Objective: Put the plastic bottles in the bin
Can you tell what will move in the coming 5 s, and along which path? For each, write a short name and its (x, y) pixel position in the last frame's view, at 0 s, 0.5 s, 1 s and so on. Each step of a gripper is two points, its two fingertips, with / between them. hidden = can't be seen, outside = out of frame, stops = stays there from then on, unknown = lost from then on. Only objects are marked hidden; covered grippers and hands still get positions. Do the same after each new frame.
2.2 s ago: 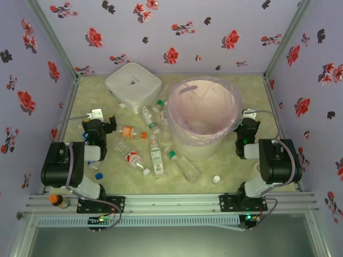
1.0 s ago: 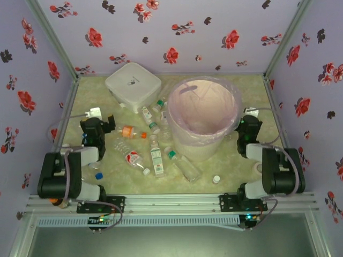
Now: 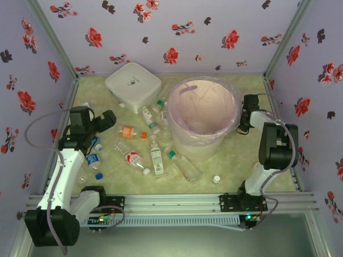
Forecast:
blue-label water bottle with blue cap: (234, 127) (246, 111) (277, 76) (234, 92) (200, 106) (199, 113) (198, 120) stops
red-label bottle with white cap: (75, 164) (75, 164) (75, 164) (75, 164) (75, 164) (75, 164) (75, 164) (77, 164) (79, 163) (78, 155) (89, 116)
Pepsi bottle with blue cap: (93, 161) (93, 161) (93, 161) (93, 161) (93, 161) (93, 161) (93, 161) (98, 159) (102, 156) stops
robot's left gripper: (93, 124)/(110, 115) (95, 124)/(111, 115) (101, 127)/(115, 117) (99, 129)/(115, 119) (80, 134)/(99, 123) (70, 151)/(87, 136) (69, 169)/(80, 150) (74, 178)/(82, 158) (78, 179)/(84, 160) (78, 171)/(82, 161) (89, 124)/(94, 117)
robot's right gripper: (225, 118)/(237, 125) (236, 117)/(244, 121) (267, 84)/(276, 89) (211, 100)/(220, 99) (202, 120)/(213, 117) (201, 113)/(220, 108) (199, 98)/(221, 93) (206, 94)/(228, 90) (207, 94)/(229, 90) (205, 93)/(227, 89) (192, 89)/(211, 84)

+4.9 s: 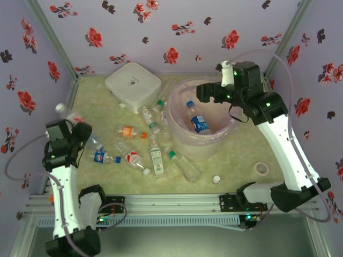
blue-label water bottle with blue cap: (198, 120) (198, 120) (198, 120) (198, 120) (198, 120) (197, 121) (194, 124) stops
red-label bottle with white cap: (77, 120) (141, 99) (151, 99) (161, 92) (196, 81) (211, 91) (204, 112) (202, 120) stops
Pepsi bottle with blue cap: (102, 157) (102, 157) (102, 157) (102, 157) (102, 157) (102, 157) (102, 157) (102, 157) (102, 157) (100, 156) (108, 136)
robot's left gripper: (82, 136)/(87, 128) (138, 108)/(145, 109) (149, 108)/(155, 111) (143, 104)/(156, 109) (101, 118)/(119, 108) (88, 142)/(104, 128) (93, 162)/(107, 147) (101, 172)/(114, 155) (105, 166)/(116, 150) (107, 165)/(112, 155) (103, 155)/(109, 145)
robot's right gripper: (199, 89)/(219, 86) (162, 88)/(174, 82) (153, 83)/(164, 80) (158, 78)/(164, 77) (215, 53)/(221, 53) (212, 86)/(219, 85) (202, 109)/(208, 108) (196, 99)/(216, 97) (195, 93)/(214, 91) (196, 95)/(215, 94) (207, 89)/(225, 88)

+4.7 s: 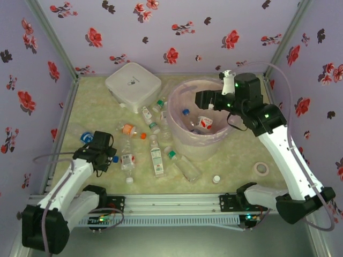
Pepsi bottle with blue cap: (100, 156) (114, 123) (137, 107) (161, 103) (163, 103) (188, 88) (195, 104) (203, 120) (205, 123) stops
robot's left gripper: (106, 163)/(111, 153) (107, 139)/(115, 131) (141, 106)/(149, 106) (161, 111)/(167, 115) (162, 110)/(169, 115) (139, 108)/(155, 110) (114, 135)/(134, 130) (116, 151)/(135, 146) (118, 157)/(137, 152) (120, 167)/(139, 161) (123, 171)/(136, 165)
robot's right gripper: (198, 95)/(217, 93) (204, 85)/(221, 84) (175, 80)/(186, 77) (159, 88)/(171, 85) (157, 89)/(165, 87) (184, 72)/(194, 69) (198, 89)/(211, 86) (196, 116)/(207, 113) (191, 117)/(206, 112) (195, 107)/(215, 101) (202, 98)/(223, 92)

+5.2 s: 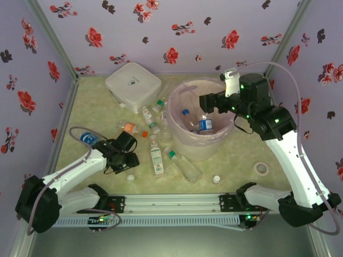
Pepsi bottle with blue cap: (206, 122) (206, 122) (206, 122) (206, 122) (206, 122) (206, 122) (214, 127) (216, 129) stops
red-label bottle with white cap: (126, 156) (139, 116) (159, 101) (161, 101) (169, 94) (203, 82) (200, 106) (195, 120) (191, 121) stops
robot's left gripper: (124, 168)/(135, 164) (133, 129)/(143, 128) (153, 113)/(161, 115) (155, 112)/(162, 115) (143, 109)/(161, 114) (108, 133)/(125, 124) (98, 143)/(115, 131) (95, 146)/(112, 134) (93, 152)/(110, 139) (84, 154)/(98, 139) (87, 151)/(99, 138)
robot's right gripper: (203, 96)/(223, 90) (185, 89)/(202, 82) (159, 84)/(174, 80) (156, 80)/(169, 77) (159, 73)/(168, 71) (208, 62)/(220, 58) (199, 89)/(209, 85) (188, 112)/(198, 110) (186, 113)/(200, 111) (198, 104)/(217, 100) (207, 102)/(227, 99)

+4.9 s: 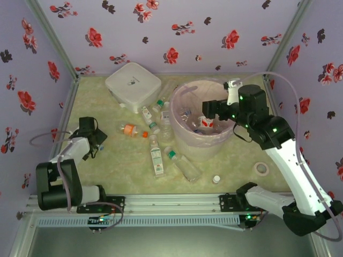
white bin with pink liner: (205, 118) (205, 118) (205, 118) (205, 118) (205, 118) (205, 118) (205, 118) (205, 118) (206, 118) (211, 117) (219, 114)
red-label bottle with white cap: (206, 120) (206, 120) (206, 120) (206, 120) (206, 120) (206, 120) (206, 120) (206, 120) (206, 120) (212, 119) (220, 117)
red-label bottle with white cap: (189, 119) (189, 119) (189, 119) (189, 119) (189, 119) (189, 119) (189, 119) (189, 119) (189, 119) (193, 117) (202, 113)
blue-label bottle with white cap: (85, 137) (84, 135) (108, 117) (148, 106) (159, 107) (166, 103) (203, 89) (207, 101) (199, 117) (202, 118) (209, 113)
robot's left gripper: (86, 152)/(99, 138) (89, 146)/(97, 138) (104, 130)/(113, 124) (146, 119)/(154, 123) (152, 119)/(161, 124) (149, 115)/(164, 124) (143, 116)/(160, 121) (134, 126)/(153, 126) stops
robot's right gripper: (206, 103)/(226, 99) (208, 101)/(228, 98) (199, 90)/(215, 88) (163, 84)/(180, 82) (158, 89)/(172, 88) (160, 80)/(169, 79) (210, 64)/(221, 60) (204, 86)/(215, 82) (194, 106)/(203, 102) (195, 107)/(204, 105) (202, 102)/(219, 99)

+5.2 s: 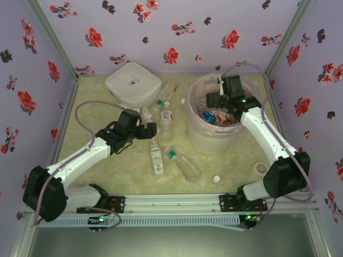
white bin with pink liner: (222, 113) (234, 113) (246, 112) (252, 112) stops
red-label bottle with white cap: (223, 116) (234, 116) (246, 116) (251, 116) stops
red-label bottle with white cap: (205, 112) (217, 112) (229, 111) (234, 111) stops
blue-label bottle with white cap: (212, 111) (224, 109) (235, 107) (241, 105) stops
clear bottle with green cap: (167, 93) (167, 93) (167, 93) (167, 93) (167, 93) (167, 93) (167, 93) (166, 90) (165, 84) (164, 78) (170, 76)
robot's left gripper: (134, 127)/(153, 127) (141, 118)/(160, 120) (142, 116)/(160, 118) (152, 100)/(163, 102) (156, 100)/(166, 103) (158, 100)/(167, 103) (160, 100)/(164, 101) (156, 101)/(165, 103) (158, 104)/(164, 106) (156, 93)/(162, 95) (168, 106)/(174, 111)
robot's right gripper: (212, 99)/(230, 97) (250, 97)/(269, 101) (254, 79)/(277, 85) (243, 79)/(263, 83) (236, 84)/(255, 88) (235, 84)/(253, 88) (234, 85)/(253, 89) (235, 85)/(254, 89) (235, 86)/(254, 89) (234, 85)/(251, 89) (200, 83)/(218, 84)

